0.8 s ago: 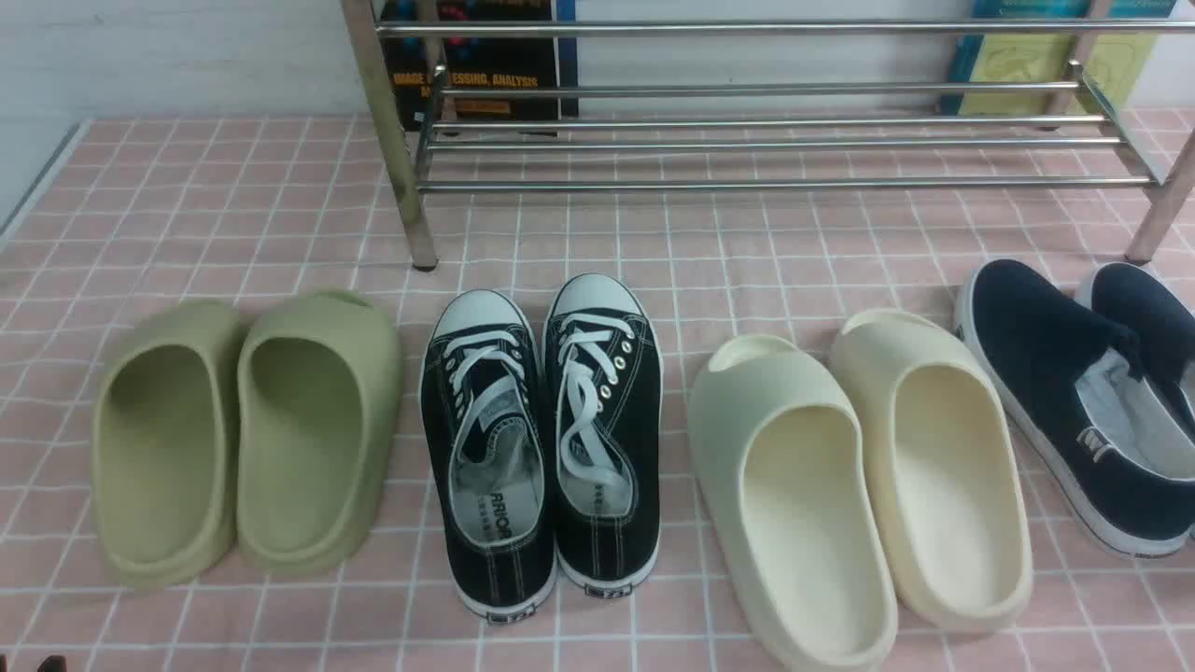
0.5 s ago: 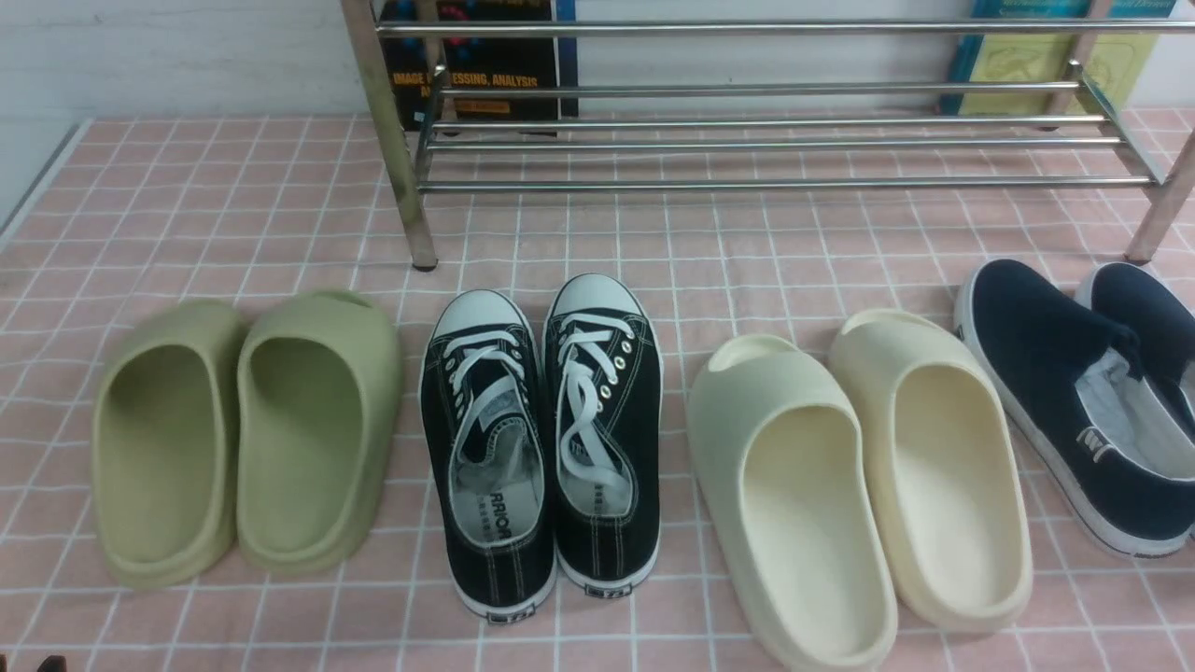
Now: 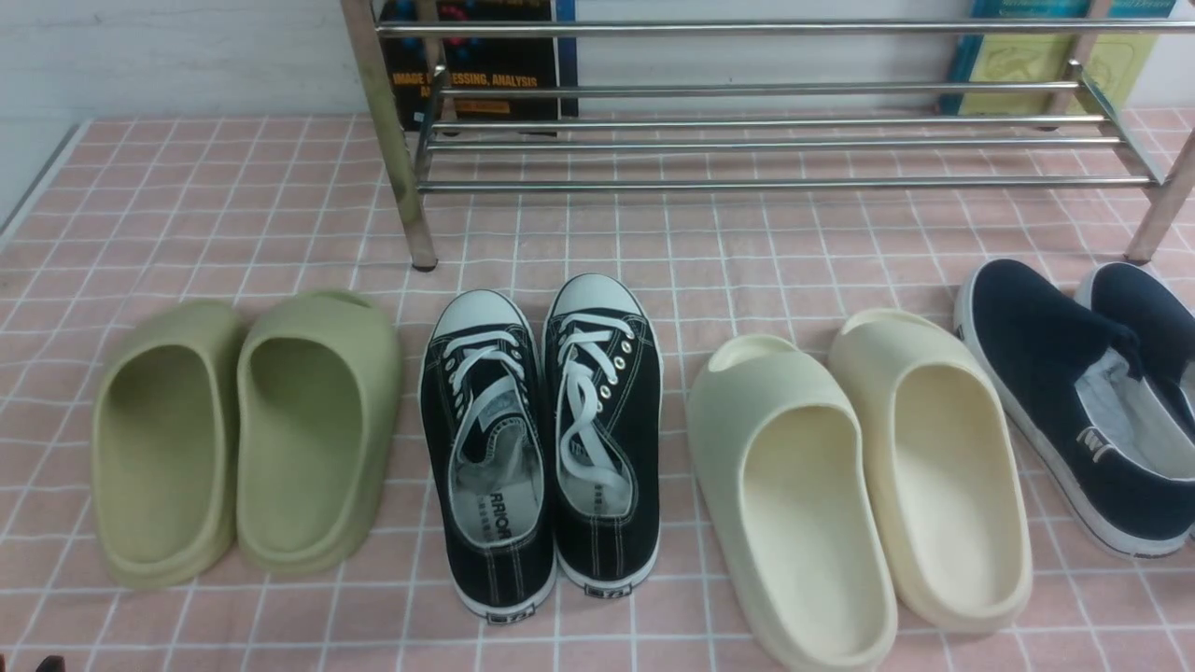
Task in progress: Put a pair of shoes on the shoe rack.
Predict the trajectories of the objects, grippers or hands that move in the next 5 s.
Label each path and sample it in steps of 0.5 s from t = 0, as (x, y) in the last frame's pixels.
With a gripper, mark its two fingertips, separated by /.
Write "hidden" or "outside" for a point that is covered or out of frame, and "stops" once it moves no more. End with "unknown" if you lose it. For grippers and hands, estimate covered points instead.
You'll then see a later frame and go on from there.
black lace-up canvas sneaker: (487, 454) (487, 454) (487, 454) (487, 454) (487, 454) (487, 454) (487, 380) (485, 235) (492, 167) (497, 146) (497, 147)
robot's left gripper: (1, 670)/outside (63, 620)/(83, 596) (49, 593)/(57, 566) outside (180, 478)/(259, 489) (428, 487)/(511, 491) (474, 438)/(477, 438) (462, 224)/(464, 223) (485, 135)/(487, 135) (484, 139)/(497, 135) (406, 155)/(468, 152)

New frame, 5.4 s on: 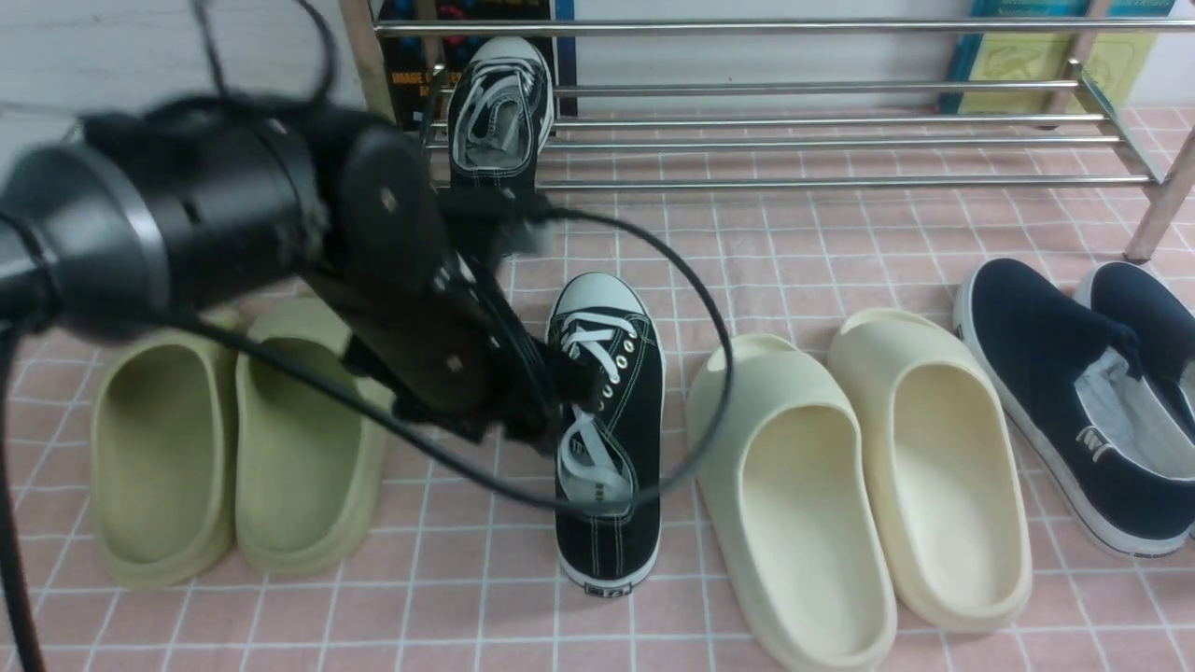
black lace-up canvas sneaker: (603, 433) (603, 433) (650, 340) (584, 202) (600, 153) stops
robot's left gripper: (517, 428)/(583, 438) (566, 483)/(614, 488) (623, 315)/(625, 315) (586, 181)/(589, 181) (592, 133)/(594, 132) (567, 119)/(599, 107) (456, 20)/(511, 16) outside outside outside (14, 624)/(17, 624)

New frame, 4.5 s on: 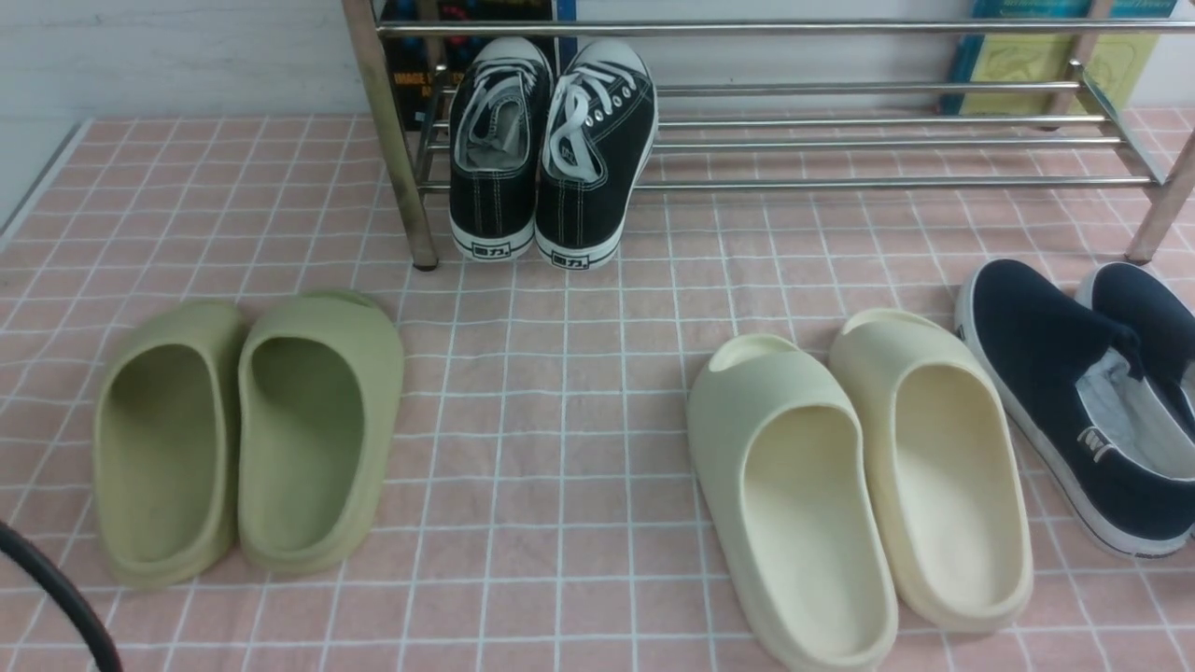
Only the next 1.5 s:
robot's left gripper: outside (6, 614)/(9, 614) (53, 667)/(56, 667) (50, 669)/(55, 669)

